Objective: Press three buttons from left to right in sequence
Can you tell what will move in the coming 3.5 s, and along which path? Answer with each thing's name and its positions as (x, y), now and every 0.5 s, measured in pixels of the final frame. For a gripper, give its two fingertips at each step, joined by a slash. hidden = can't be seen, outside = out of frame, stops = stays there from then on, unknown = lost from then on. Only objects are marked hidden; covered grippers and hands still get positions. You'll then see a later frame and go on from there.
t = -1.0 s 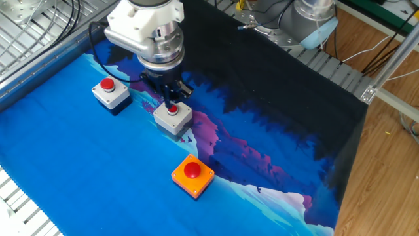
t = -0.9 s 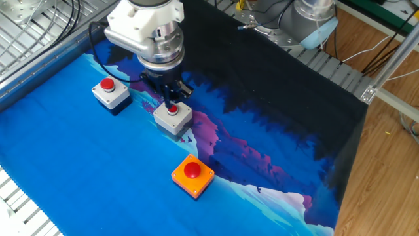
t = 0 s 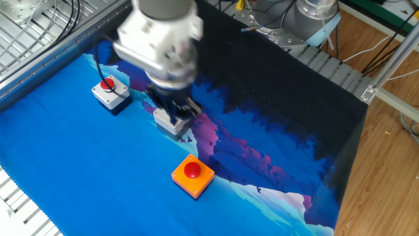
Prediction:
gripper: (175, 118)/(174, 118) (194, 153)/(194, 153) (193, 169)/(192, 169) (192, 169)/(191, 169) (193, 168)/(193, 167) (193, 170)/(193, 170) (193, 170)/(192, 170) (185, 157)/(185, 157)

